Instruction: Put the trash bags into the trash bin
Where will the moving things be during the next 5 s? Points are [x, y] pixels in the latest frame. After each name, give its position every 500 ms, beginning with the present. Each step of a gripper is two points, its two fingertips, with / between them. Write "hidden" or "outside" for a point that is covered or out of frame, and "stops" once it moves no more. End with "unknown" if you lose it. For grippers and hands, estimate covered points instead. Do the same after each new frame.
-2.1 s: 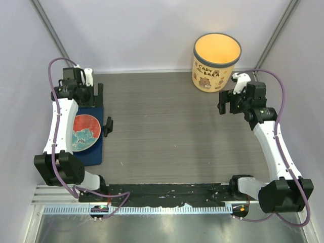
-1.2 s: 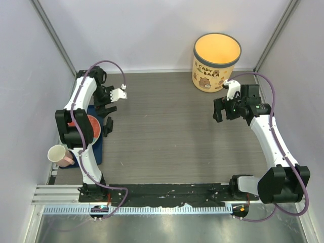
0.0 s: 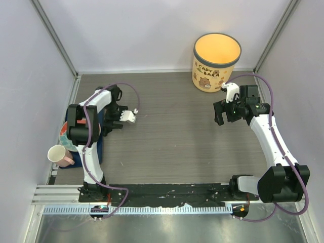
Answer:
black trash bag: [108, 127] [112, 125] [144, 116] [157, 97] [155, 90] [144, 94] [140, 89] [142, 91] [150, 98] [162, 108] [168, 113]
robot's left gripper: [114, 118]/[110, 130] [113, 124]/[113, 125] [147, 106]/[147, 106] [162, 56]/[162, 56] [137, 44]/[137, 44] [129, 63]/[129, 63] [124, 56]/[124, 56] [139, 53]/[139, 53] [152, 74]/[152, 74] [167, 84]/[167, 84] [169, 85]/[169, 85]
robot's right gripper: [216, 120]/[232, 114] [216, 120]/[232, 114] [216, 120]/[232, 113] [215, 118]/[231, 112] [207, 120]/[220, 115] [179, 125]/[189, 116] [155, 111]/[162, 102] [149, 99]/[159, 88] [165, 89]/[174, 73] [168, 92]/[173, 83] [178, 88]/[184, 79]

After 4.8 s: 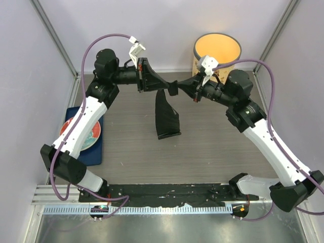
black trash bag: [168, 113] [168, 114] [168, 117] [170, 117] [173, 118] [172, 118] [167, 118] stops
robot's left gripper: [169, 85]/[169, 85] [170, 87]/[170, 87] [172, 91]/[172, 91] [158, 94]/[161, 109] [175, 94]/[177, 106] [177, 97]/[177, 97] [167, 93]/[167, 93] [172, 96]/[172, 96] [175, 102]/[175, 102] [175, 106]/[175, 106] [172, 109]/[172, 109]
robot's right gripper: [177, 84]/[177, 84] [177, 99]/[183, 86] [174, 92]/[174, 92] [182, 87]/[182, 87] [178, 93]/[178, 92] [177, 95]/[187, 75] [181, 100]/[192, 86] [166, 114]/[170, 90] [164, 105]/[165, 88] [165, 102]/[165, 102] [169, 91]/[169, 91]

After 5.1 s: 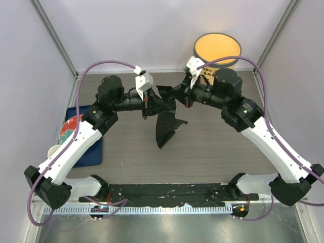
black trash bag: [167, 117] [172, 111] [172, 117] [171, 118] [171, 117] [172, 115] [170, 116] [168, 117] [172, 116] [172, 116] [169, 117]
robot's left gripper: [172, 108]/[172, 108] [161, 99]/[165, 108] [166, 98]/[166, 104] [168, 95]/[168, 95] [170, 98]/[170, 98] [165, 93]/[167, 100] [168, 98]/[169, 100] [169, 94]/[169, 98] [169, 96]/[169, 97] stops
robot's right gripper: [169, 90]/[169, 90] [174, 84]/[174, 84] [170, 98]/[170, 98] [170, 98]/[170, 98] [171, 94]/[171, 94] stops

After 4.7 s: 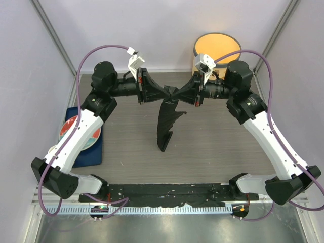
black trash bag: [168, 117] [171, 117] [172, 117] [170, 117] [172, 119] [172, 114] [171, 119] [168, 121] [166, 122] stops
robot's left gripper: [169, 94]/[169, 94] [171, 95]/[171, 95] [172, 102]/[172, 102] [173, 96]/[173, 96] [169, 102]/[170, 106] [155, 102]/[155, 109] [160, 97]/[160, 108] [164, 101]/[164, 101] [159, 86]/[159, 86] stops
robot's right gripper: [172, 96]/[172, 96] [172, 96]/[172, 96] [173, 95]/[173, 94] [174, 95]/[174, 95] [173, 95]/[173, 95] [172, 97]/[172, 97] [168, 102]/[168, 102] [165, 104]/[165, 104] [165, 106]/[170, 91] [158, 102]/[166, 88] [158, 99]/[158, 98]

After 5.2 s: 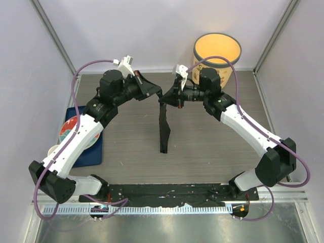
robot's left gripper: [159, 86]/[159, 86] [144, 84]/[147, 86] [157, 91]/[158, 94] [159, 91]/[159, 91] [156, 93]/[156, 94] [160, 102]/[160, 103] [163, 102]/[163, 102] [162, 101]/[162, 102] [162, 101]/[162, 104] [165, 105]/[165, 106] [163, 105]/[163, 105]
robot's right gripper: [159, 101]/[159, 100] [162, 99]/[162, 99] [160, 103]/[160, 103] [159, 107]/[159, 106] [161, 107]/[161, 107] [161, 107]/[161, 107] [162, 108]/[161, 108] [164, 109]/[164, 107] [165, 108]/[165, 108] [165, 109]/[165, 109] [168, 107]/[168, 106]

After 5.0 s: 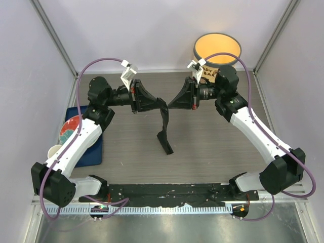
black trash bag: [164, 127] [164, 128] [165, 129] [165, 129] [167, 131] [166, 129] [166, 126] [167, 125] [167, 126] [167, 122] [163, 114]
robot's left gripper: [163, 105]/[163, 105] [164, 105]/[164, 105] [164, 104]/[164, 104] [164, 103]/[164, 103] [160, 103]/[160, 103] [165, 105]/[165, 109] [167, 104]/[167, 104] [165, 103]/[165, 103] [167, 100]/[169, 107] [170, 103]/[170, 103] [161, 100]/[161, 100]
robot's right gripper: [168, 107]/[168, 106] [168, 107]/[167, 104] [167, 108]/[167, 106] [167, 107]/[167, 107] [169, 106]/[169, 106] [169, 105]/[169, 105] [169, 105]/[169, 105] [172, 101]/[172, 101] [172, 101]/[172, 101] [172, 103]/[172, 103] [179, 97]/[179, 97]

